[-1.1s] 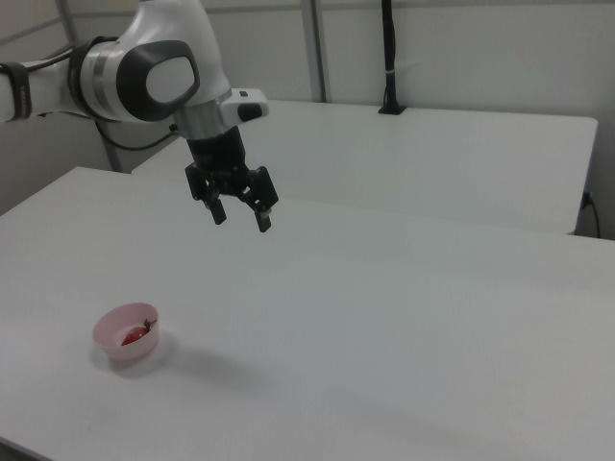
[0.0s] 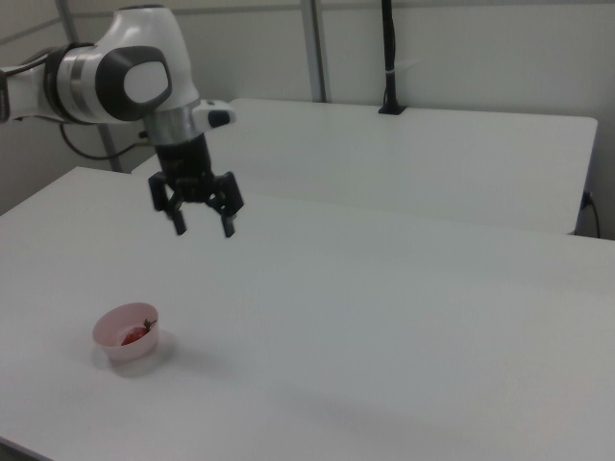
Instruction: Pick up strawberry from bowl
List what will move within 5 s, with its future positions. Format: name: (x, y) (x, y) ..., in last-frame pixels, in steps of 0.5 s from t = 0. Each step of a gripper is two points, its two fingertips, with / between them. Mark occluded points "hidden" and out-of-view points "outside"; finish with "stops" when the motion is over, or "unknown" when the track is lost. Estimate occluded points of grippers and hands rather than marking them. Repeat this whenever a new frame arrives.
red strawberry: (135, 336) (135, 336) (134, 336) (134, 336) (134, 336) (134, 336) (134, 336) (130, 339) (126, 342) stops
gripper: (230, 235)/(185, 234) (167, 284)/(121, 287) (158, 316)/(116, 321) (161, 322)/(121, 327) (160, 300)/(117, 304) (149, 311)/(106, 316) (151, 325)/(111, 329) (148, 331)/(111, 335) (136, 337)/(122, 339) (137, 335)/(122, 337) (144, 317)/(98, 322)

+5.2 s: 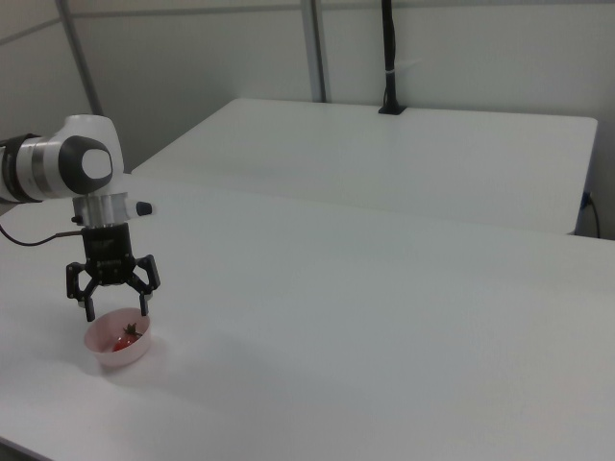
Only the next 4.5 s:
red strawberry: (125, 342) (125, 342) (125, 342) (122, 341) (119, 340) (141, 328) (183, 309) (222, 294) (247, 311) (262, 322)
gripper: (145, 315)/(95, 320) (141, 329)/(99, 334) (141, 342)/(101, 347) (137, 350)/(104, 355) (131, 351)/(110, 355) (135, 324)/(114, 327) (164, 287)/(142, 288) (241, 309)/(221, 308) (272, 331)/(247, 331) (295, 278)/(250, 278)

